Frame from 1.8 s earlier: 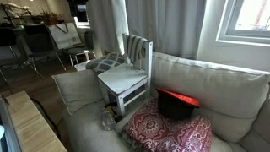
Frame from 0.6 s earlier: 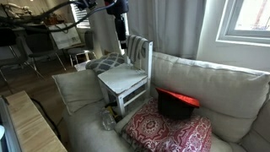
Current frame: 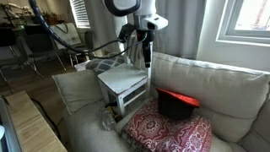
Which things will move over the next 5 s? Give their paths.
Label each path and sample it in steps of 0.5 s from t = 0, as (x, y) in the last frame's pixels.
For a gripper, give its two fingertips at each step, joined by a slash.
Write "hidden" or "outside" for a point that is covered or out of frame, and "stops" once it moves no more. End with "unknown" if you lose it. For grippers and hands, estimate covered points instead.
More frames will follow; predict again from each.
black hat: (176, 106) (176, 106) (176, 106) (176, 106) (176, 106) (177, 106) (179, 88) (171, 62) (162, 46) (154, 44) (145, 46)
red sequined hat: (177, 100) (177, 100) (177, 100) (177, 100) (177, 100) (178, 101) (181, 84) (171, 58) (161, 42) (152, 41) (143, 44)
gripper: (148, 67)/(147, 58) (156, 79)/(155, 69) (157, 78)/(157, 68) (162, 90)/(163, 79) (165, 99)/(165, 91) (167, 99)/(167, 97) (173, 84)/(173, 83) (164, 57)/(164, 57) (154, 40)/(153, 39) (142, 36)/(141, 35) (134, 41)/(133, 41)

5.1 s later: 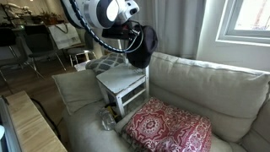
black hat: (142, 47) (151, 61) (160, 75) (166, 95) (168, 103) stops
red sequined hat: (140, 45) (149, 57) (158, 70) (166, 89) (168, 97) (168, 98) (168, 98) (168, 98) (168, 98) (170, 99) (171, 100)
gripper: (134, 43)/(133, 43) (129, 44)/(120, 44) (131, 40)/(117, 39) (152, 27)/(137, 26) (180, 32)/(163, 31) (167, 72)/(155, 65) (155, 84)/(148, 75) (156, 92)/(152, 81) (162, 103)/(161, 90) (164, 109)/(164, 97) (165, 108)/(165, 103)

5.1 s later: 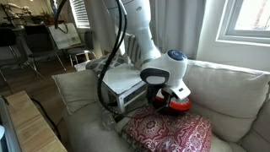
black hat: (170, 104) (172, 94) (162, 65) (158, 47) (156, 46) (148, 46) (149, 50) (152, 56) stops
red sequined hat: (171, 100) (173, 88) (162, 60) (155, 43) (153, 43) (145, 44) (146, 48) (150, 53) stops
gripper: (165, 107)/(166, 103) (170, 89)/(169, 87) (162, 60)/(161, 59) (155, 43)/(154, 42) (152, 43)/(151, 42) (141, 43)/(140, 43) (134, 45)/(131, 45) (133, 49)/(123, 49) (134, 49)/(120, 49) (137, 47)/(123, 48) (146, 39)/(131, 41)

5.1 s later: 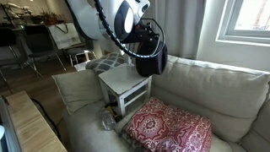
black hat: (152, 57) (152, 57) (152, 57) (152, 57) (153, 57) (153, 57) (154, 57) (155, 56) (156, 55) (159, 57) (156, 57)
red sequined hat: (149, 54) (149, 54) (149, 55) (149, 55) (150, 55) (150, 55) (151, 55) (152, 54) (153, 54) (156, 56) (153, 56)
gripper: (149, 37)/(134, 39) (159, 33)/(144, 34) (157, 37)/(147, 37) (156, 38)/(148, 38) (156, 39)/(146, 38) (152, 40)/(148, 39) (150, 39)/(149, 39) (153, 37)/(153, 37) (155, 35)/(154, 35) (158, 37)/(158, 37) (153, 37)/(152, 37)

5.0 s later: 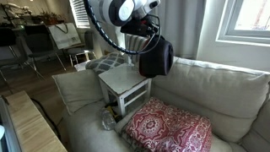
black hat: (156, 57) (153, 53) (164, 53) (152, 54) (148, 54) (150, 54) (150, 47) (153, 45) (155, 45) (163, 45) (172, 47)
red sequined hat: (153, 56) (150, 53) (161, 54) (149, 55) (146, 55) (147, 54) (147, 49) (149, 47) (149, 48) (149, 52) (148, 54)
gripper: (153, 37)/(152, 37) (149, 32)/(148, 32) (160, 30)/(160, 30) (144, 35)/(143, 35) (145, 32)/(145, 32) (140, 35)/(140, 35) (144, 24)/(143, 24) (146, 22)/(146, 22) (147, 22)/(147, 22) (156, 22)/(155, 22) (163, 23)/(163, 23)

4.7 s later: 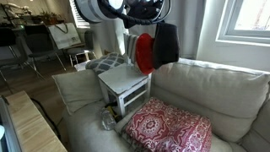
black hat: (166, 45) (176, 48) (182, 58) (181, 77) (157, 77) (128, 72) (119, 72) (113, 73) (110, 74) (110, 79) (105, 119)
gripper: (158, 22)/(158, 22) (168, 23)/(167, 23) (175, 30)/(175, 30) (176, 47)/(176, 47) (147, 60)/(146, 60) (125, 50)/(125, 50) (108, 48)/(108, 48) (103, 55)/(102, 55) (99, 59)/(99, 58) (99, 60)/(97, 59) (101, 63)/(94, 59)

